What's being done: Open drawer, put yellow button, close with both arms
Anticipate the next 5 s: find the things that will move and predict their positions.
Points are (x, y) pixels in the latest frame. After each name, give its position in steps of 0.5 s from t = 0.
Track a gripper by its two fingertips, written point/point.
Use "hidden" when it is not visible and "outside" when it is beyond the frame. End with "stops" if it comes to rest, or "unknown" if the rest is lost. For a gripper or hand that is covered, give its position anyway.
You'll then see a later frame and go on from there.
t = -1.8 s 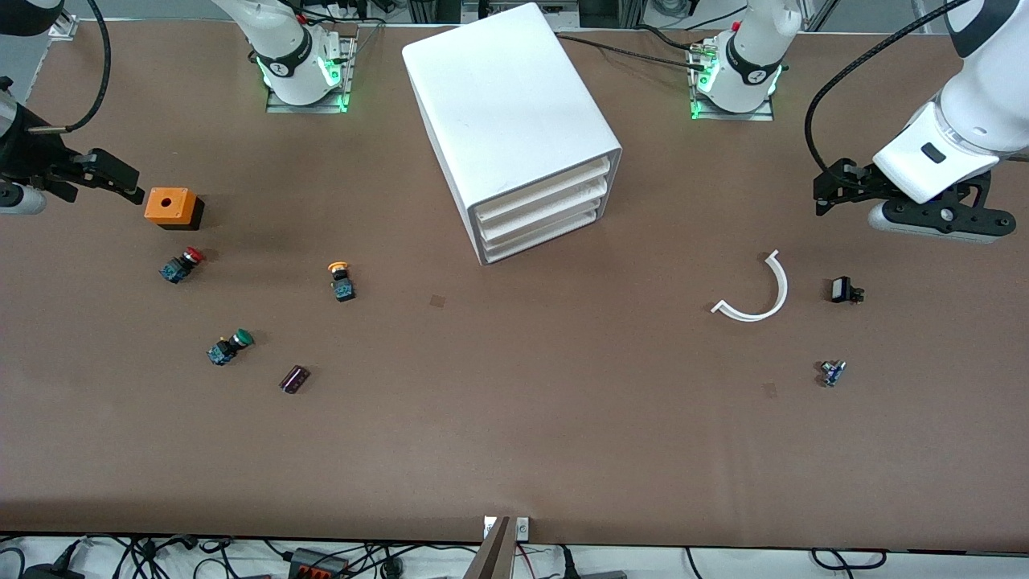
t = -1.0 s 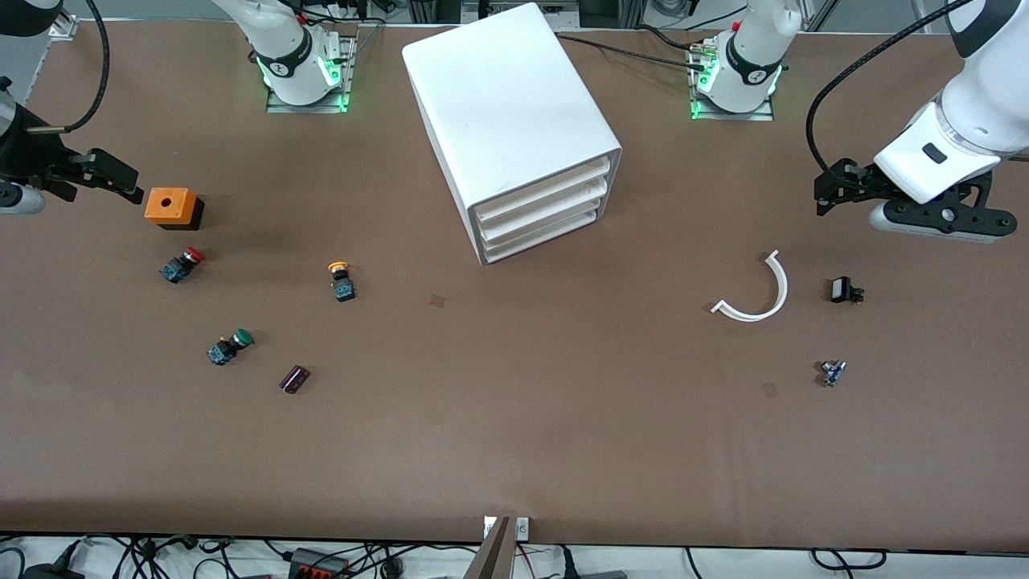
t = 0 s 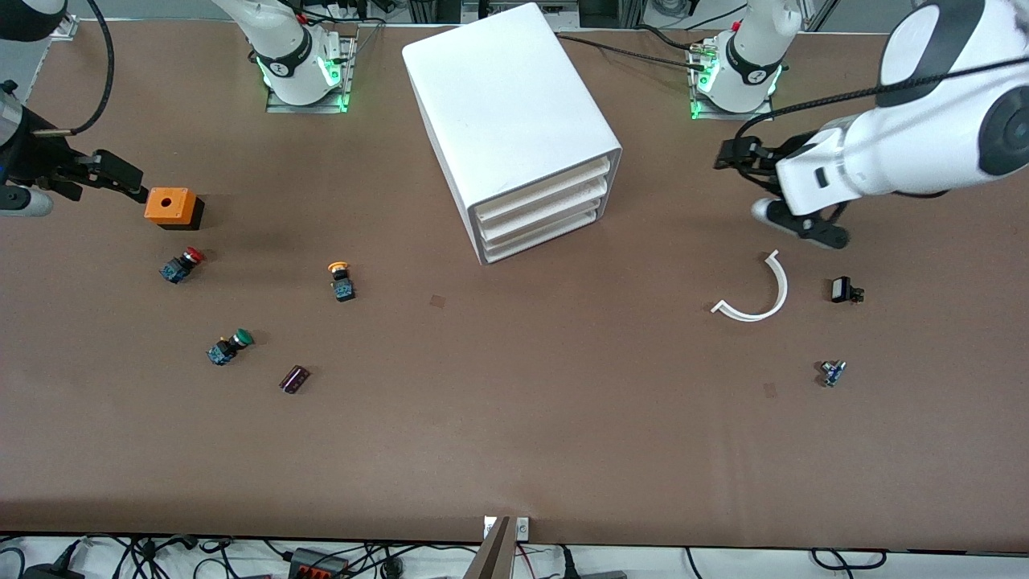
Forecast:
yellow push button: (341, 281) (341, 281) (341, 281) (341, 281) (341, 281) (341, 281) (341, 281) (341, 281) (337, 286) (336, 287) (374, 264)
white drawer: (542, 180) (542, 180) (542, 180) (542, 180) (542, 180) (542, 180) (551, 199) (558, 216) stops
robot's left gripper: (717, 164)/(763, 184) (644, 189)/(671, 218) (590, 197)/(604, 226) (575, 175)/(584, 199) (572, 174)/(575, 183) (573, 176)/(574, 181) (594, 208)/(595, 213) (604, 237)/(605, 242) (617, 236)/(622, 261) (657, 237)/(682, 265) (740, 266)/(786, 290)
robot's right gripper: (82, 196)/(143, 198) (156, 236)/(211, 233) (228, 274)/(277, 268) (276, 287)/(321, 278) (301, 290)/(344, 279) (319, 295)/(359, 284) (319, 288)/(359, 278) (332, 285)/(350, 281) (329, 291)/(348, 287) (320, 292)/(342, 290) (366, 262)/(389, 265)

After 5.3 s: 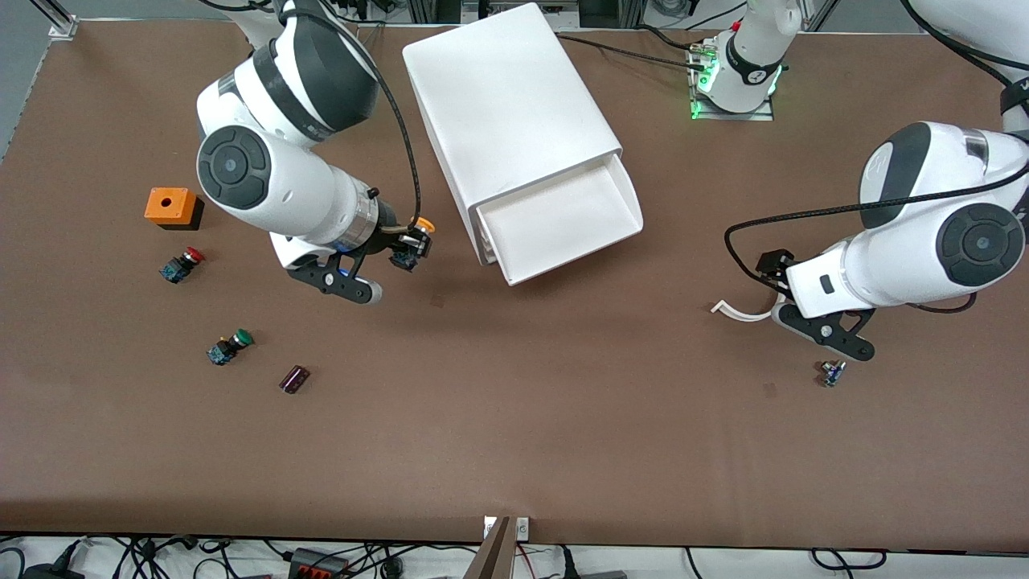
yellow push button: (413, 244) (472, 220) (534, 211) (550, 219) (559, 213) (555, 220) stops
robot's left gripper: (765, 277)/(817, 302) (774, 291)/(829, 306) (776, 295)/(831, 307) (776, 295)/(832, 307) (776, 295)/(832, 307) (776, 295)/(832, 307) (776, 295)/(831, 307) (775, 295)/(831, 307) (752, 295)/(809, 303) (681, 300)/(736, 293) (605, 299)/(655, 284)
robot's right gripper: (403, 241)/(425, 249) (461, 217)/(481, 230) (526, 205)/(541, 221) (543, 211)/(553, 231) (552, 205)/(562, 224) (548, 212)/(557, 231) (539, 203)/(557, 247) (530, 204)/(548, 250) (464, 220)/(488, 267) (376, 254)/(412, 294) (264, 289)/(308, 315)

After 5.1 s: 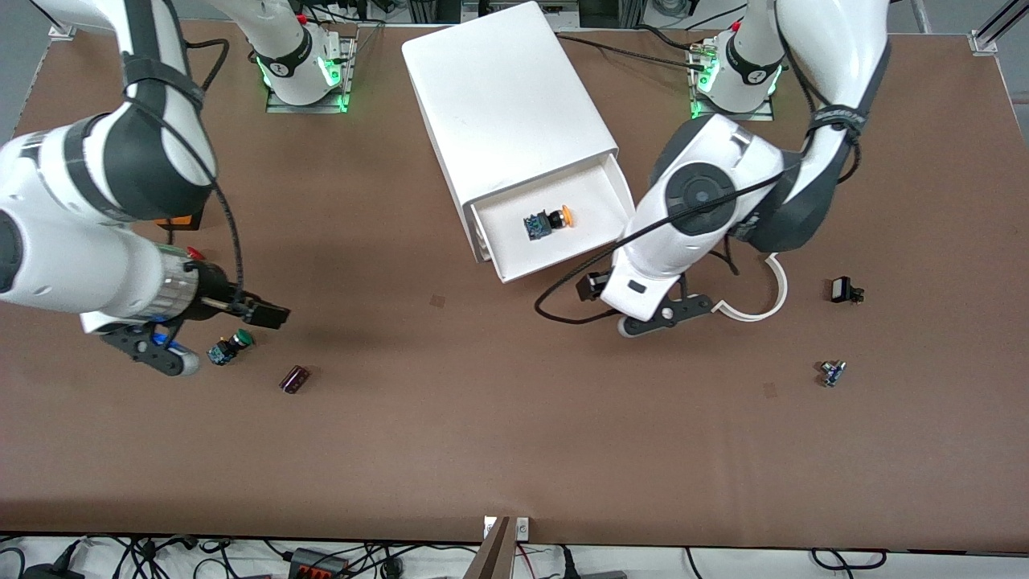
yellow push button: (550, 222) (550, 222) (544, 211) (534, 191) hidden hidden hidden hidden hidden hidden hidden
white drawer: (553, 217) (553, 217) (550, 211) (545, 201) (541, 190) (539, 181) stops
robot's left gripper: (593, 295)/(643, 280) (568, 282)/(616, 269) (555, 270)/(602, 258) (539, 239)/(585, 228) (526, 215)/(571, 203) (523, 209)/(568, 197) (523, 208)/(568, 196) (595, 255)/(644, 240) (690, 280)/(749, 273) (803, 243)/(867, 243) (828, 209)/(893, 212)
robot's right gripper: (241, 292)/(286, 315) (172, 291)/(223, 307) (126, 283)/(182, 295) (64, 262)/(123, 273) (40, 239)/(105, 246) (63, 214)/(125, 221) (67, 211)/(128, 217) (58, 209)/(121, 214) stops

